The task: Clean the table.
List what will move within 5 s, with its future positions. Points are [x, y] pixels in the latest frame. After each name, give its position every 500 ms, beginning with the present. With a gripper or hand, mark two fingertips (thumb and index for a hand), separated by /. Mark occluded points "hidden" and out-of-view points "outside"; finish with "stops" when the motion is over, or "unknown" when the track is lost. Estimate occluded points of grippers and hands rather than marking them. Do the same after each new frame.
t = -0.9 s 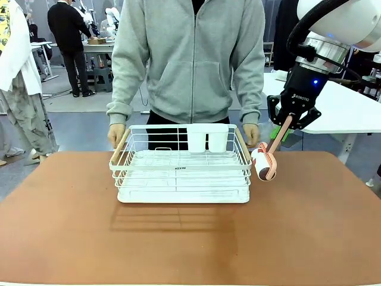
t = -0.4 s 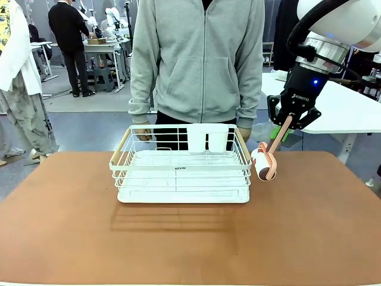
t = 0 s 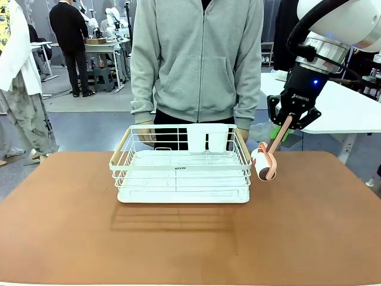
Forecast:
pink lint roller: [270, 154] [271, 150] [288, 137] [308, 146] [310, 161] [311, 170] [312, 175] [313, 176] [313, 185] stops
human hand on the left: [154, 139]/[152, 146] [146, 136]/[144, 141] [138, 134]/[136, 140] [135, 132]/[132, 138] [146, 132]/[143, 137] [152, 131]/[148, 137] stops
human hand on the right: [239, 139]/[241, 144] [221, 135]/[224, 139] [205, 131]/[207, 137] [203, 127]/[206, 132] [207, 127]/[210, 133] [213, 127]/[216, 133] stops
robot's right gripper: [281, 140]/[274, 138] [282, 137]/[275, 134] [299, 123]/[294, 118] [319, 139]/[316, 134] [318, 157]/[316, 152] [321, 167]/[319, 162] [322, 172]/[316, 155] [323, 168]/[315, 146] [324, 163]/[313, 138] [329, 147]/[318, 122] [329, 149]/[317, 124]

